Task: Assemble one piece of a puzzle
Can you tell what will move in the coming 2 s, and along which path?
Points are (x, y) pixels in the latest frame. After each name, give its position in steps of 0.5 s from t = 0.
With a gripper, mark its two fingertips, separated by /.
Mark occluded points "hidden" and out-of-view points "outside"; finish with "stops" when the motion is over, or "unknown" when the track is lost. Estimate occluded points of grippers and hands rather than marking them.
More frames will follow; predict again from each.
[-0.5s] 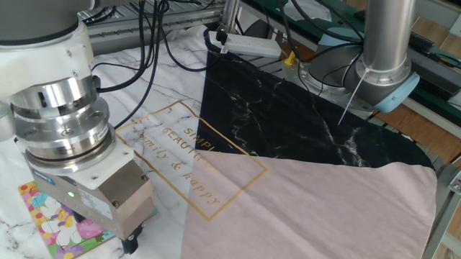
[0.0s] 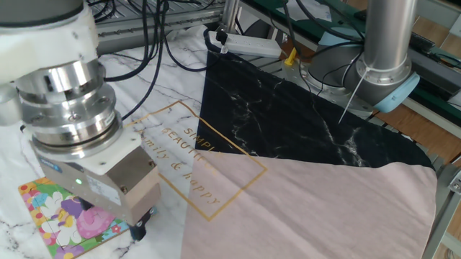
robot gripper: (86, 209)/(137, 240) (80, 197)/(135, 235) (75, 185)/(133, 231) (104, 203)/(164, 242) (140, 225)/(203, 256)

